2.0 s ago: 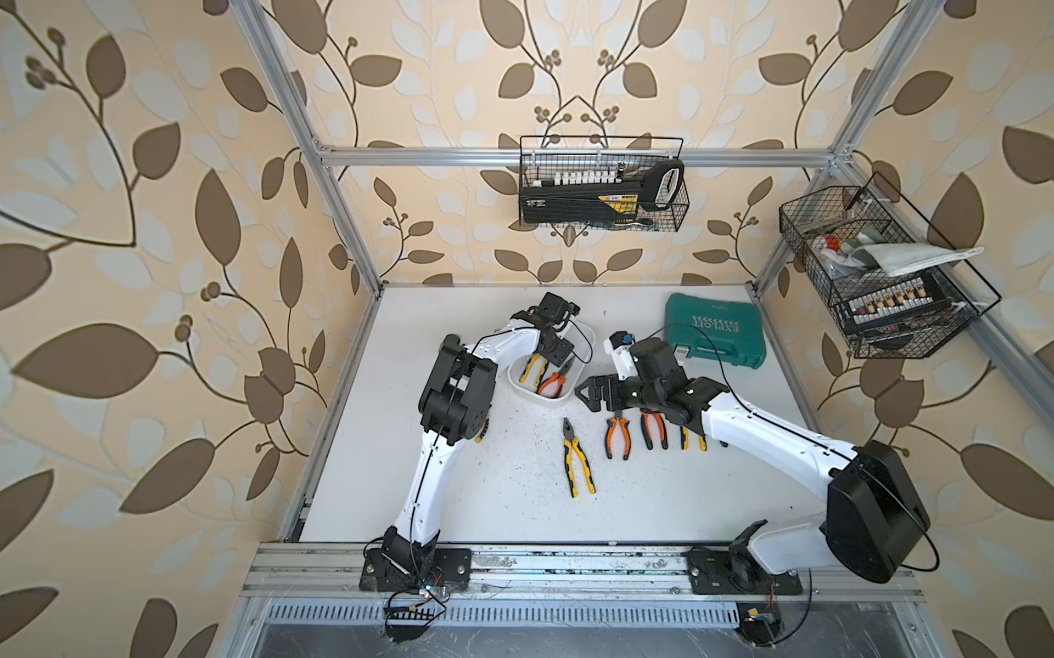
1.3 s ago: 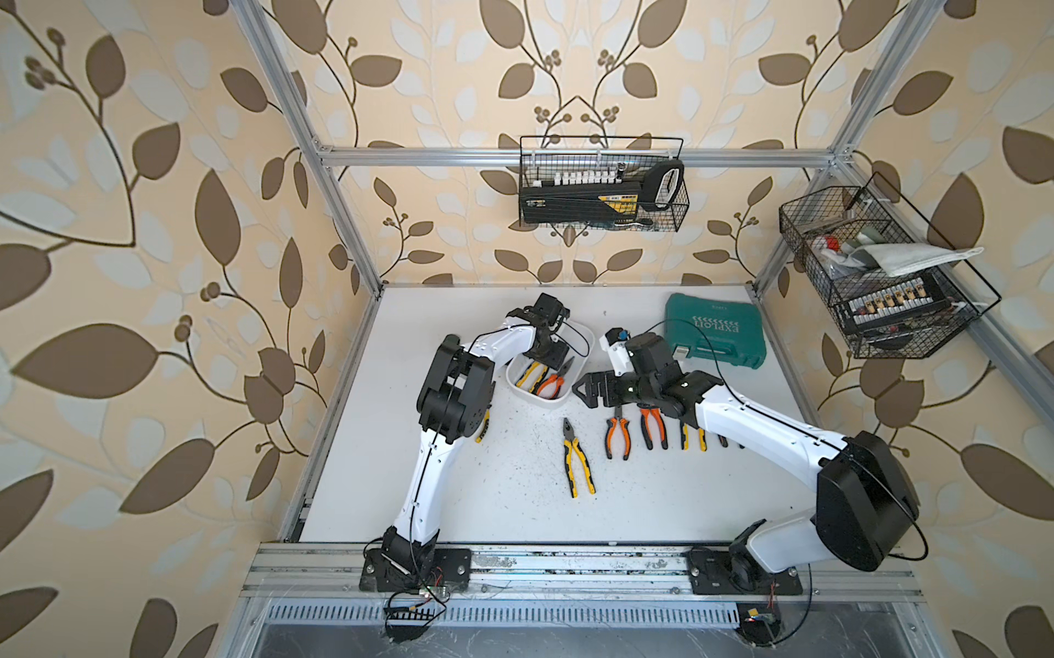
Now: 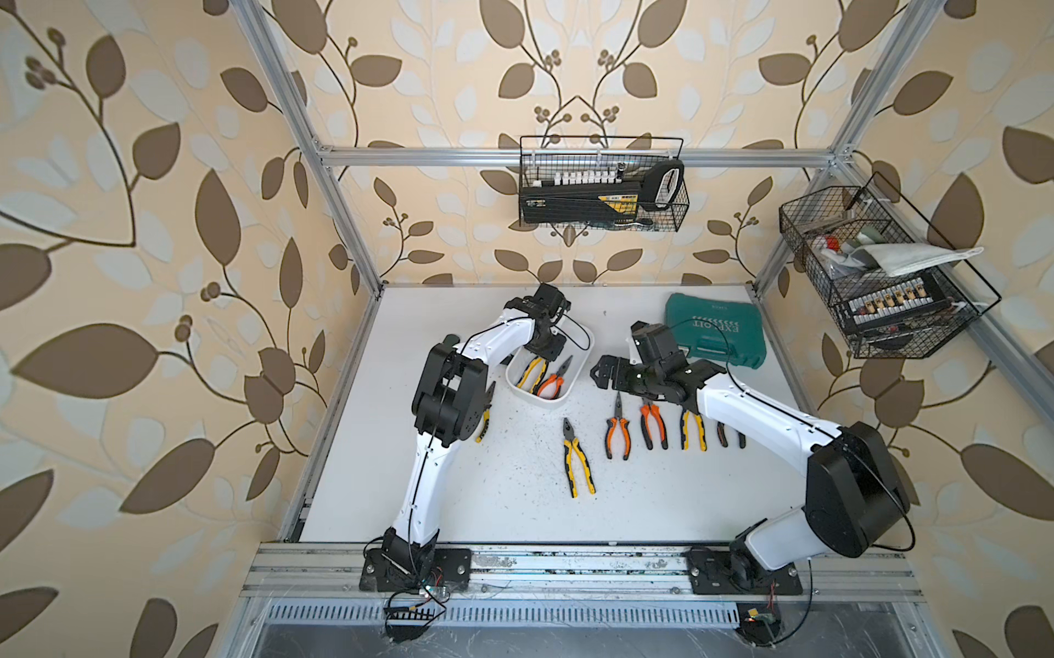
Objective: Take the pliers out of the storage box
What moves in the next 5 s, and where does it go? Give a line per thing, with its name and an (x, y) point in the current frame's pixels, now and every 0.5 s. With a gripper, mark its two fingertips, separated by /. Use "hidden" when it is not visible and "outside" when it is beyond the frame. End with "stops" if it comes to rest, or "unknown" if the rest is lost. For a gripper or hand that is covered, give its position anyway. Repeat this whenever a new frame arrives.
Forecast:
yellow and black pliers: (537, 367) (538, 359) (528, 353) (504, 394) (495, 434) (503, 441) stops
robot's left gripper: (544, 348)/(555, 354) (546, 336)/(557, 342) (539, 321)/(552, 327) (513, 363)/(526, 370) (502, 406)/(515, 411) (508, 418)/(521, 422) (506, 421)/(525, 426) (497, 390)/(534, 406) (501, 394)/(528, 428) stops
robot's right gripper: (592, 373)/(627, 381) (592, 373)/(627, 381) (588, 371)/(622, 378) (540, 405)/(568, 390) (545, 427)/(574, 407) (555, 425)/(587, 408) (560, 423)/(595, 406) (574, 380)/(615, 380) (557, 374)/(581, 376) (585, 376)/(597, 378) (573, 372)/(589, 376)

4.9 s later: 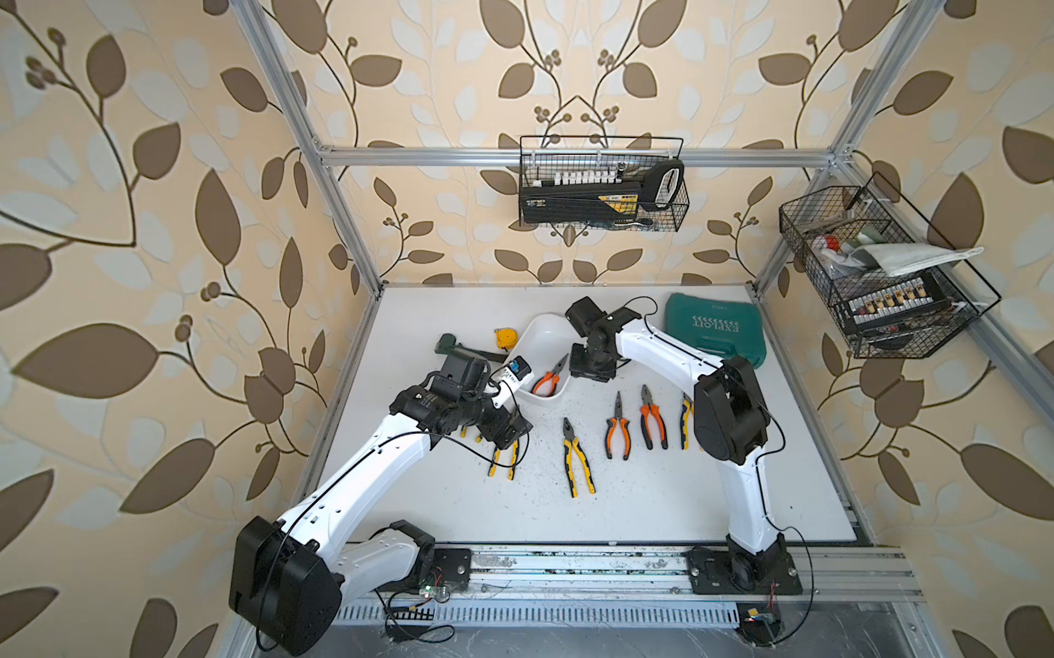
orange and black pliers: (550, 377) (543, 373) (543, 373) (573, 382) (587, 382) stops
white plastic storage box: (542, 357) (534, 354) (535, 352) (565, 364) (577, 365) stops
robot's left gripper: (502, 395)/(529, 427) (499, 395)/(527, 425) (498, 394)/(527, 424) (494, 380)/(527, 402) (509, 353)/(542, 356) (541, 363)/(556, 365) stops
robot's right gripper: (575, 375)/(592, 378) (564, 368)/(584, 372) (559, 366)/(570, 369) (599, 370)/(604, 372) (605, 354)/(628, 358) (594, 357)/(613, 362) (589, 360)/(607, 365) (586, 364)/(603, 368) (586, 377)/(600, 382) (588, 372)/(594, 374) (587, 364)/(593, 365)

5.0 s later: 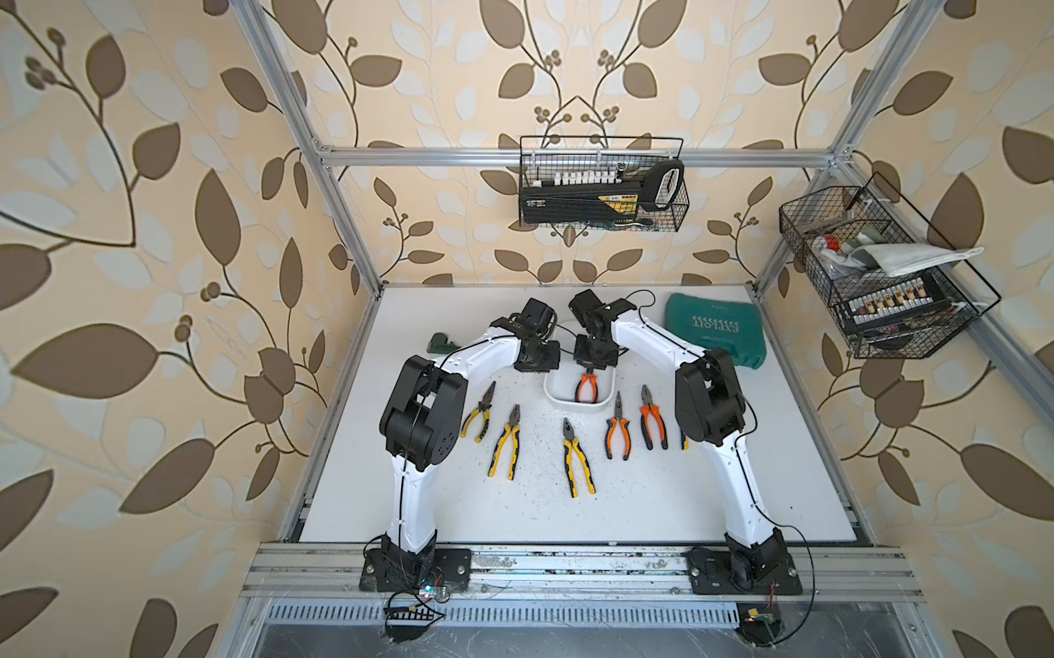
orange and black pliers: (588, 382) (599, 367) (639, 394) (658, 391) (662, 381) stops
robot's left gripper: (548, 365)/(551, 365) (547, 365)/(549, 365) (538, 360)/(559, 362) (541, 349)/(573, 367) (547, 360)/(575, 382) (545, 358)/(573, 380) (510, 340)/(544, 358) (441, 355)/(481, 363) (423, 381)/(463, 380) (408, 380)/(449, 378) (408, 388)/(447, 384)
robot's right gripper: (587, 364)/(593, 365) (599, 342)/(606, 344) (638, 384)/(646, 386) (647, 364)/(654, 364) (652, 362)/(659, 360) (651, 367)/(660, 364) (651, 357)/(687, 349) (679, 364)/(723, 363) (697, 380)/(740, 387) (684, 376)/(725, 378) (683, 376)/(724, 378)

